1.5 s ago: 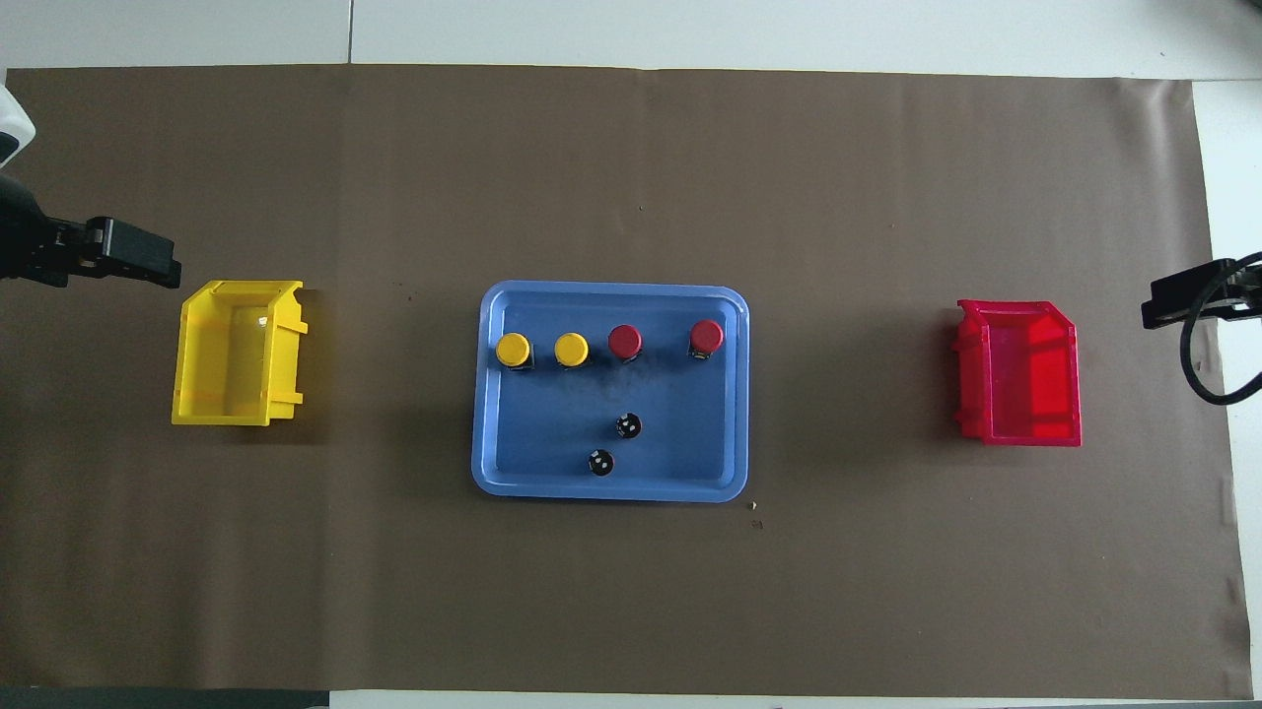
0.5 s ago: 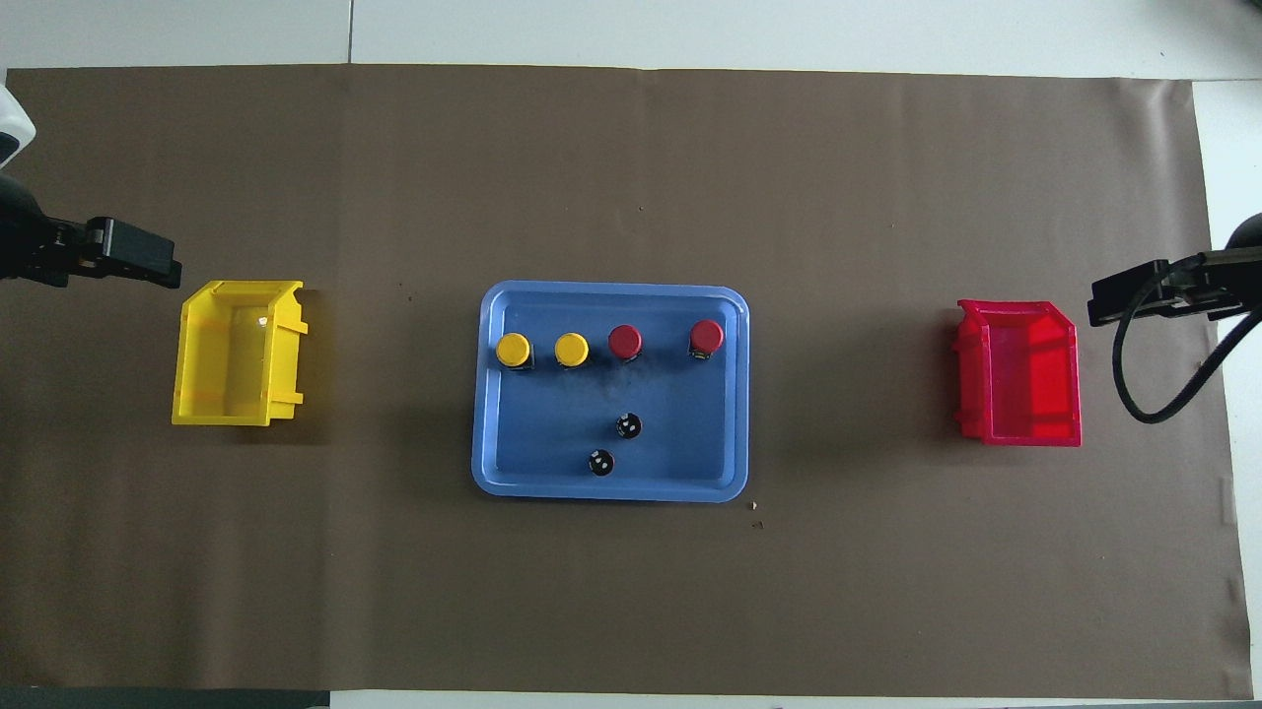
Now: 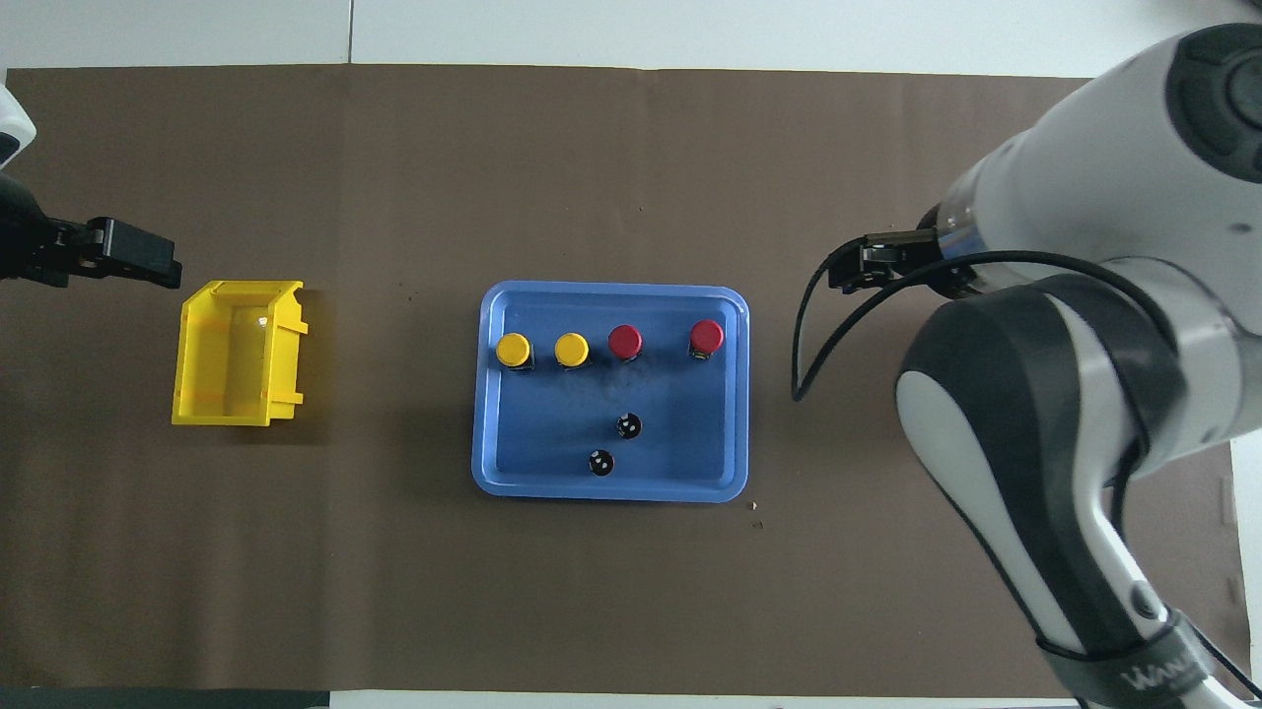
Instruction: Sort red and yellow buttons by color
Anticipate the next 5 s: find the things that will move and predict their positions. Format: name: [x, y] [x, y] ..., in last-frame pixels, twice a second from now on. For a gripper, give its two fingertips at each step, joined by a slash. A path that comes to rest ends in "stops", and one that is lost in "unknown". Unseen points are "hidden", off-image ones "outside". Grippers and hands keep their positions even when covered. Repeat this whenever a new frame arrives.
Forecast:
red button: [706, 339] hidden hidden hidden hidden [1025, 374] [1045, 390] [1036, 396] [1031, 402] [1027, 402] hidden
yellow button: [515, 351] [515, 351] [515, 351] [515, 351] [515, 351] [515, 351] [513, 350] [451, 313] [190, 303] [205, 357] [229, 376]
robot's left gripper: [168, 274]/[61, 274] [168, 274]/[61, 274] [168, 274]/[61, 274] [168, 274]/[61, 274] [364, 293]/[276, 299] [531, 331]/[473, 341] [528, 332]/[498, 339] [473, 291]/[438, 299] [199, 285]/[161, 285] [212, 341]/[178, 340] [245, 365]/[214, 364]
robot's right gripper: [945, 279]/[847, 280] [753, 313]/[676, 308] [744, 336]/[677, 333] [732, 340]/[683, 338] [733, 329]/[701, 328] [983, 321]/[946, 326] [1080, 381]/[1045, 388] [1063, 391]/[1031, 398] [1052, 397]/[1021, 403] [1098, 361]/[1035, 375] [814, 292]/[726, 293]

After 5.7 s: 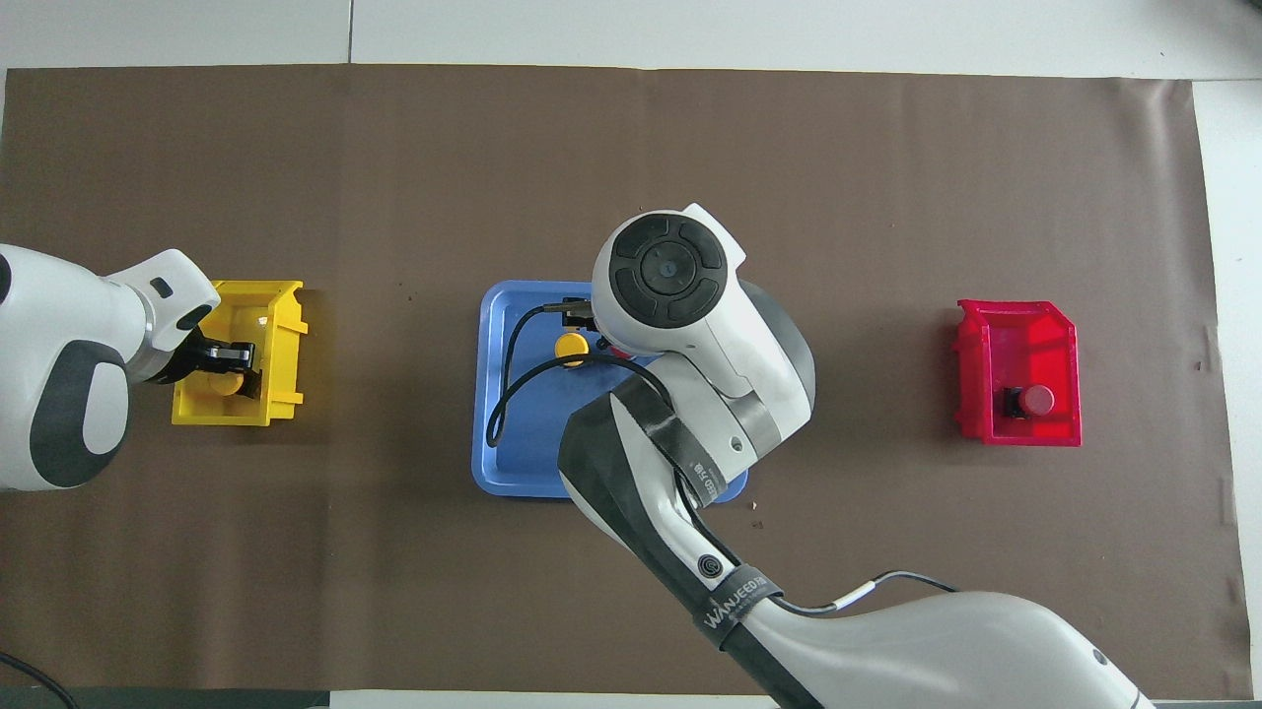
red button: [625, 343] [625, 343] hidden [797, 286] [963, 317] [1046, 343] [1031, 347] [1016, 350] stops
yellow button: [572, 351] [572, 351] [572, 351] [572, 351] [572, 351] [572, 351] [572, 351] [572, 351] [572, 351] [464, 322] [219, 283]
robot's left gripper: [250, 364]/[212, 362] [215, 318]/[142, 315] [136, 295]/[27, 287] [138, 301]/[28, 292] [421, 321]/[329, 324] [590, 345]/[518, 354] [595, 344]/[531, 351] [590, 343]/[534, 350] [578, 342]/[547, 347] [491, 314]/[454, 318] [207, 273]/[167, 273]
robot's right gripper: [666, 320]/[600, 319] [658, 330]/[597, 331] [652, 341]/[605, 342] [691, 299]/[658, 299] [1055, 311]/[1017, 321] [1080, 336]/[1045, 346] [1054, 343]/[1022, 352] [1034, 344]/[1003, 353] [1043, 346]/[1003, 357] [1106, 322]/[1028, 344] outside/[1162, 325]

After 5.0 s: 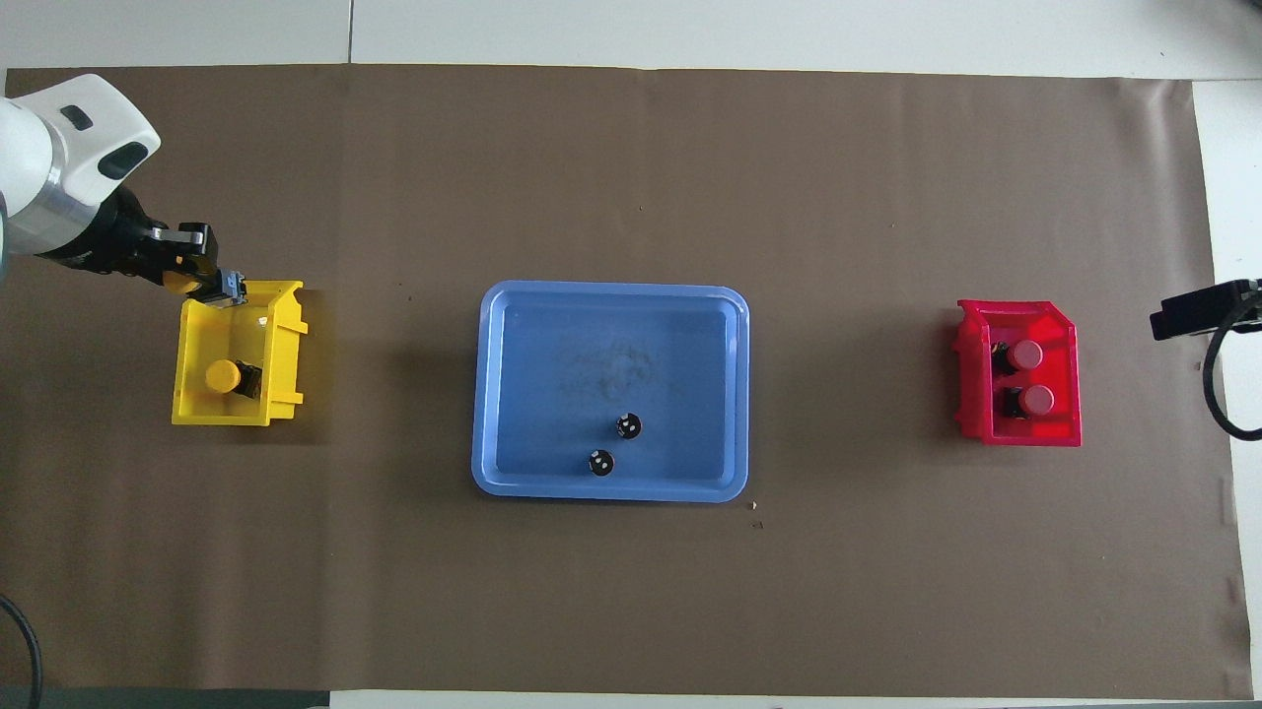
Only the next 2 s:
yellow button: [207, 282] [217, 306] [232, 316] stops
robot's left gripper: [203, 273]/[162, 273] [212, 301]/[176, 300] [236, 312]/[202, 311] [250, 319]/[215, 318] [244, 308]/[199, 307]
robot's right gripper: outside/[1168, 324] outside/[1202, 315] outside/[1180, 312] stops

